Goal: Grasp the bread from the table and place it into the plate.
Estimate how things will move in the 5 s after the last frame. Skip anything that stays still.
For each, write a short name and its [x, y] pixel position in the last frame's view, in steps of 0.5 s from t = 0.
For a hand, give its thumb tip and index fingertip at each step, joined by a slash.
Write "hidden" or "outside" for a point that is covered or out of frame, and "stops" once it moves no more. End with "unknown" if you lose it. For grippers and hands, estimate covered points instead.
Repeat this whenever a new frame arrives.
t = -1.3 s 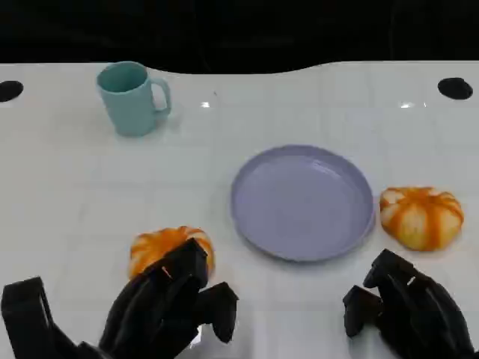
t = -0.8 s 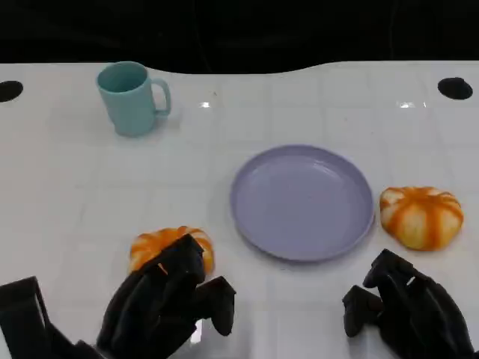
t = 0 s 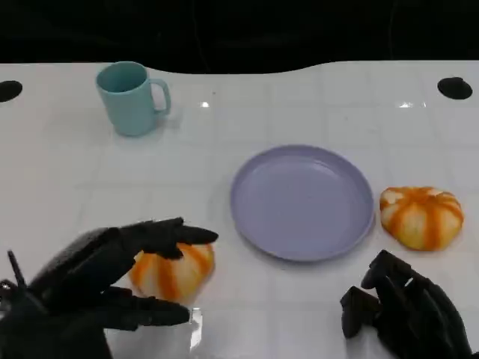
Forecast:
orange striped bread bun: [172, 263] [174, 260] [176, 257] [183, 245] [206, 197] [248, 183] [293, 196] [302, 221] stops
left black robot hand: [188, 316]/[216, 236] [186, 303]/[209, 235] [184, 291]/[202, 234] [187, 272]/[200, 224] [213, 228]/[217, 176] [248, 215]/[258, 163] [279, 222]/[304, 169] [274, 227]/[307, 161] [263, 244]/[283, 199] [239, 307]/[234, 264] [226, 342]/[208, 288]
right black robot hand: [349, 336]/[364, 286] [349, 336]/[365, 286] [350, 337]/[366, 287] [350, 337]/[366, 288] [351, 336]/[367, 286] [352, 335]/[367, 285] [352, 334]/[367, 284] [351, 335]/[367, 285] [348, 340]/[364, 290] [349, 347]/[364, 296] [352, 345]/[367, 294]

